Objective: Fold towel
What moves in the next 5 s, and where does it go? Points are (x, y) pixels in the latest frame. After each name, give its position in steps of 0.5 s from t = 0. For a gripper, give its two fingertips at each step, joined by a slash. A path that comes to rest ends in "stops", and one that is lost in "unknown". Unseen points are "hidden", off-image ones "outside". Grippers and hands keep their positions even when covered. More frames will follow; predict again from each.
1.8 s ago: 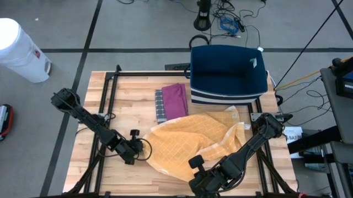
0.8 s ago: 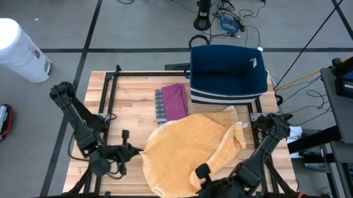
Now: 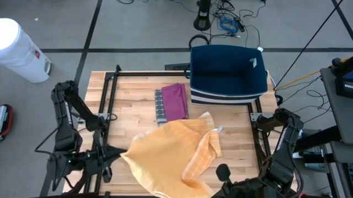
orange checked towel: (174, 157) (177, 153) (181, 148) (183, 145) (184, 143) (180, 143) stops
robot's left gripper: (128, 150)/(128, 150) (133, 149)/(133, 149) (146, 127)/(146, 127) (152, 107)/(152, 107) (154, 99)/(154, 99) (150, 95)/(150, 95) (144, 96)/(144, 96) (145, 100)/(145, 100) (146, 103)/(146, 103) stops
robot's right gripper: outside (209, 196)/(209, 196) (202, 183)/(202, 183) (195, 168)/(195, 168) (183, 170)/(183, 170) (161, 181)/(161, 181) (163, 195)/(158, 186) (193, 164)/(192, 155) (197, 161)/(198, 153) (205, 148)/(206, 140) (210, 140)/(212, 133)

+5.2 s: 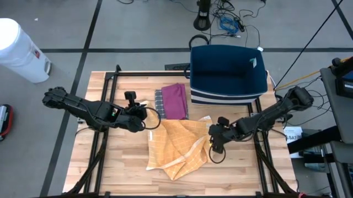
orange checked towel: (178, 141) (178, 141) (178, 141) (181, 142) (184, 142) (185, 142) (186, 142) (186, 142) (187, 142) (189, 142) (196, 142)
robot's left gripper: (147, 104)/(147, 104) (147, 104)/(147, 104) (146, 101)/(146, 101) (142, 91)/(142, 91) (141, 89)/(141, 89) (142, 95)/(142, 95) (144, 102)/(144, 102) (145, 111)/(145, 111) (145, 117)/(145, 117) stops
robot's right gripper: (210, 140)/(211, 133) (210, 139)/(211, 133) (205, 142)/(205, 142) (213, 145)/(213, 145) (225, 178)/(225, 178) (227, 185)/(227, 177) (210, 140)/(212, 134) (202, 126)/(205, 122) (205, 121)/(208, 117) (212, 117)/(214, 114) (222, 113)/(223, 111)

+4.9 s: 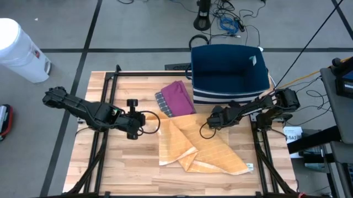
orange checked towel: (196, 142) (196, 142) (196, 142) (196, 142) (196, 142) (191, 145) (185, 148) (181, 146) (178, 144) (177, 143) (181, 147)
robot's left gripper: (145, 117)/(145, 117) (144, 117)/(144, 117) (144, 117)/(144, 117) (144, 117)/(144, 117) (144, 117)/(144, 117) (144, 116)/(144, 116) (144, 111)/(144, 111) (143, 92)/(143, 92) (142, 80)/(142, 80) (144, 76)/(144, 76) (152, 102)/(152, 102)
robot's right gripper: (223, 113)/(225, 112) (198, 124)/(200, 120) (174, 162)/(173, 155) (165, 170)/(162, 163) (165, 163)/(164, 159) (155, 169)/(155, 169) (150, 196)/(150, 196) outside (143, 195)/(143, 195) (141, 192)/(141, 192) outside

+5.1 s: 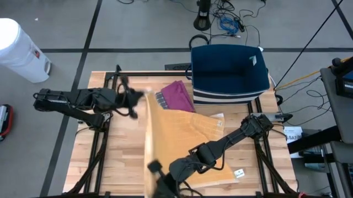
orange checked towel: (183, 148) (176, 139) (175, 136) (177, 137) (177, 138) (178, 138) (178, 139) stops
robot's left gripper: (150, 94)/(150, 94) (149, 101)/(149, 101) (136, 83)/(136, 83) (130, 79)/(130, 79) (134, 83)/(134, 83) (135, 85)/(135, 85) (139, 87)/(139, 87) (141, 88)/(141, 88) stops
robot's right gripper: outside (151, 194)/(151, 194) (142, 176)/(142, 175) (147, 178)/(144, 173) (148, 159)/(146, 154) (146, 146)/(146, 141) (146, 145)/(146, 140) (147, 146)/(147, 142) (148, 143)/(148, 142) (147, 145)/(147, 144) (148, 147)/(148, 144)

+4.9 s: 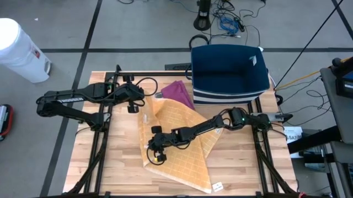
orange checked towel: (176, 141) (176, 141) (176, 141) (176, 141) (176, 141) (176, 141) (176, 142) (180, 144) (183, 146) stops
robot's left gripper: (142, 90)/(142, 90) (142, 90)/(142, 90) (142, 91)/(142, 91) (142, 91)/(142, 91) (142, 91)/(142, 91) (140, 85)/(140, 85) (140, 84)/(140, 84) (156, 87)/(156, 87) (180, 95)/(180, 95) (192, 102)/(192, 102) (198, 107)/(198, 107)
robot's right gripper: (148, 147)/(148, 144) (148, 147)/(147, 145) (148, 148)/(147, 144) (148, 147)/(148, 145) (146, 146)/(146, 146) (140, 160)/(140, 160) (146, 176)/(146, 176) (145, 184)/(145, 184) (160, 184)/(160, 184) (175, 189)/(175, 189) (184, 187)/(184, 187)

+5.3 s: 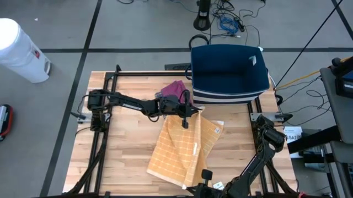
robot's left gripper: (202, 109)/(202, 109) (203, 112)/(203, 112) (203, 112)/(203, 113) (203, 110)/(203, 116) (204, 108)/(204, 115) (196, 113)/(194, 121) (186, 119)/(185, 126) (186, 117)/(185, 124) (185, 116)/(184, 124) (185, 117)/(183, 124) (182, 146)/(178, 153)
robot's right gripper: (187, 188)/(187, 188) (193, 187)/(193, 187) (195, 186)/(195, 186) (196, 186)/(197, 183) (197, 189)/(200, 180) (207, 172)/(211, 165) (212, 158)/(218, 153) (202, 138)/(209, 134) (201, 128)/(205, 124) (217, 136)/(222, 132) (196, 183)/(197, 175)

